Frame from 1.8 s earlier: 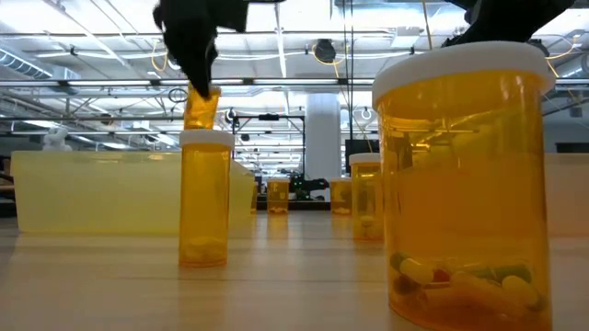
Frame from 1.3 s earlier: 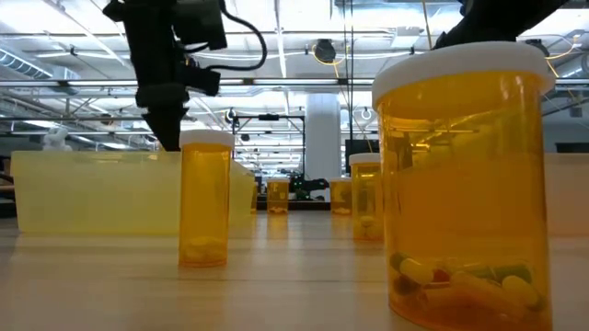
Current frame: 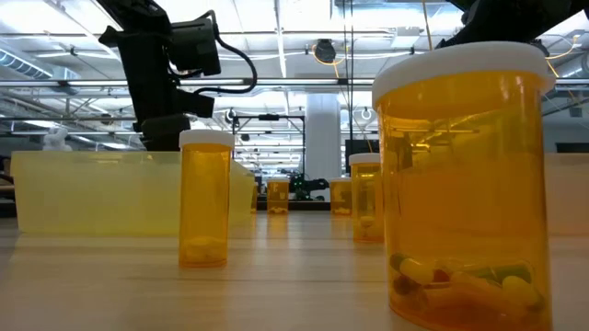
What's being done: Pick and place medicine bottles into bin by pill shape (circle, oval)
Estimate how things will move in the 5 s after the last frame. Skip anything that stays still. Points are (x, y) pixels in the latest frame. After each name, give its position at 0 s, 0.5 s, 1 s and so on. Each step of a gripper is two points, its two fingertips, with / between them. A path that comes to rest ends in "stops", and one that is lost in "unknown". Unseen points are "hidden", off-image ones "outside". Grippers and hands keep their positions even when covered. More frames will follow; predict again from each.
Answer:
robot's left gripper: (170, 177)/(176, 184) (186, 147)/(189, 149) (209, 122)/(212, 120) (221, 115)/(221, 111) (222, 114)/(221, 110) (233, 105)/(231, 102) stops
robot's right gripper: (423, 69)/(408, 86) (397, 57)/(392, 78) (355, 88)/(364, 94) (342, 135)/(348, 136) (362, 153)/(365, 150) (363, 149)/(364, 148) (368, 174)/(367, 173) (370, 183)/(369, 182) (373, 185)/(373, 184) stops

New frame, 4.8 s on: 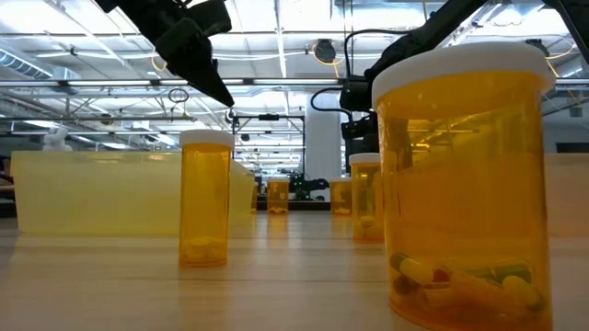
robot's left gripper: (233, 106)/(231, 103) (233, 106)/(231, 103) (233, 106)/(231, 103) (233, 106)/(231, 103) (233, 106)/(232, 103) (235, 104)/(235, 100) (236, 103)/(236, 99) (235, 104)/(235, 100) (235, 104)/(235, 99) (233, 111)/(237, 111) (263, 125)/(266, 127)
robot's right gripper: (370, 187)/(371, 187) (371, 181)/(372, 181) (375, 130)/(376, 132) (408, 111)/(408, 114) (436, 132)/(437, 133) (464, 171)/(465, 170) (460, 180)/(461, 178) (451, 174)/(454, 171) (433, 137)/(437, 142) (410, 98)/(411, 105) (408, 100)/(404, 102)

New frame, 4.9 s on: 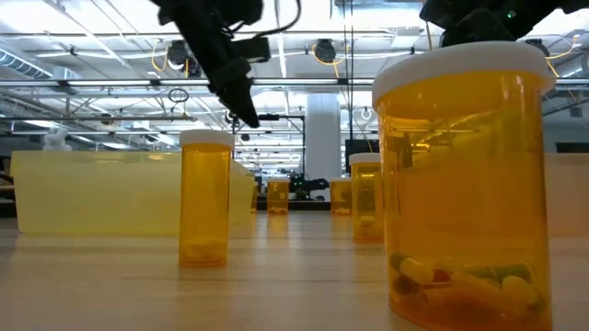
amber pill bottle: (278, 195) (278, 195) (278, 195) (278, 195) (278, 195) (278, 195) (278, 195) (279, 154) (243, 65) (190, 106) (158, 130)
robot's left gripper: (256, 127)/(259, 128) (277, 117)/(280, 119) (267, 135)/(271, 138) (281, 165)/(284, 169) (278, 176)/(282, 181) (276, 184)/(279, 188) (275, 187)/(277, 189) (276, 147)/(277, 148) (241, 65)/(238, 57) (188, 83)/(181, 75) (160, 148)/(153, 147)
robot's right gripper: (407, 99)/(403, 102) (415, 84)/(409, 88) (418, 76)/(411, 82) stops

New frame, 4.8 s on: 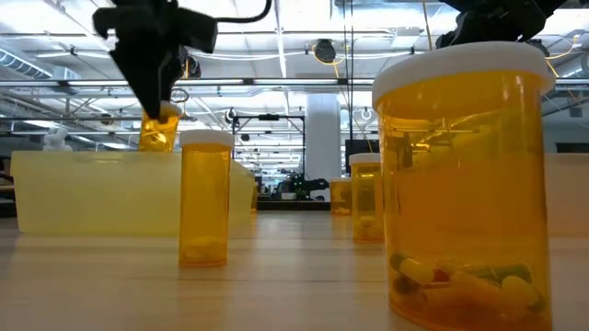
robot's left gripper: (164, 124)/(156, 121) (161, 168)/(155, 172) (158, 174)/(151, 179) (164, 165)/(158, 169) (153, 141)/(143, 143) (125, 94)/(104, 82) (101, 26)/outside outside outside outside outside
robot's right gripper: (420, 79)/(413, 84) (420, 78)/(413, 84) (420, 79)/(413, 84) (420, 78)/(413, 84) (420, 79)/(413, 84) (420, 79)/(413, 84) (417, 79)/(410, 84) (412, 75)/(407, 81) (404, 62)/(399, 69) stops

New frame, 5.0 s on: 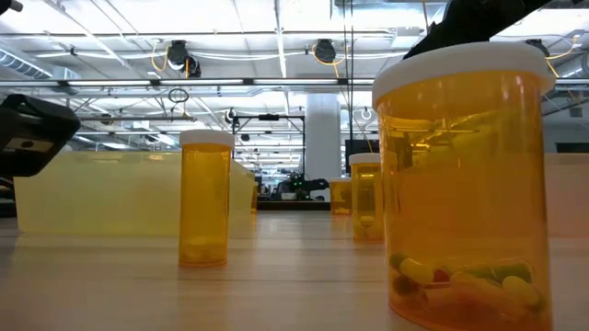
slim amber pill bottle: hidden hidden hidden (193, 75) (205, 72) (210, 72) (212, 73) (210, 74) (210, 75) (209, 75) (225, 63)
robot's left gripper: outside (11, 245)/outside (162, 107)/(148, 98) (210, 109)/(206, 102) (223, 99)/(219, 91) (229, 101)/(226, 95) (227, 104)/(223, 98) (226, 105)/(222, 99) (225, 106)/(221, 101) stops
robot's right gripper: (403, 61)/(398, 68) (387, 41)/(386, 54) (301, 40)/(307, 57) (215, 24)/(226, 53) (196, 13)/(209, 43) (198, 20)/(210, 44) (190, 55)/(200, 70) (191, 50)/(199, 63) (190, 48)/(200, 64) (192, 51)/(199, 61) (208, 37)/(213, 49)

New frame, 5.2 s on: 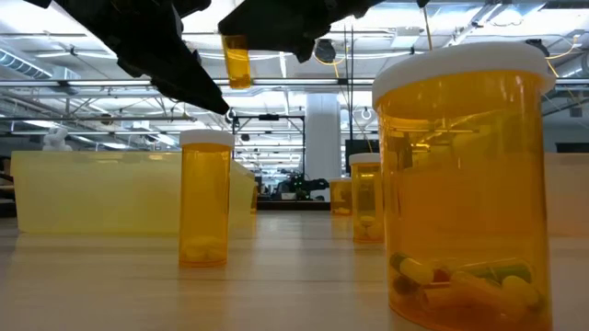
slim amber pill bottle: (237, 55) (318, 64) hidden hidden hidden hidden hidden hidden hidden hidden hidden
robot's left gripper: (228, 110)/(220, 97) (229, 111)/(219, 98) (231, 112)/(223, 100) (234, 113)/(229, 102) (235, 112)/(229, 101) (235, 112)/(229, 101) (237, 109)/(231, 98) (238, 110)/(233, 100) (260, 116)/(260, 109) (271, 91)/(274, 83) (262, 105)/(263, 100)
robot's right gripper: (221, 31)/(226, 43) (304, 47)/(304, 57) (379, 92)/(377, 99) (410, 153)/(411, 155) (411, 168)/(412, 170) (410, 183)/(411, 184) (410, 183)/(412, 184) (408, 155)/(410, 160) (409, 119)/(409, 128) (411, 115)/(411, 122) (404, 101)/(405, 110)

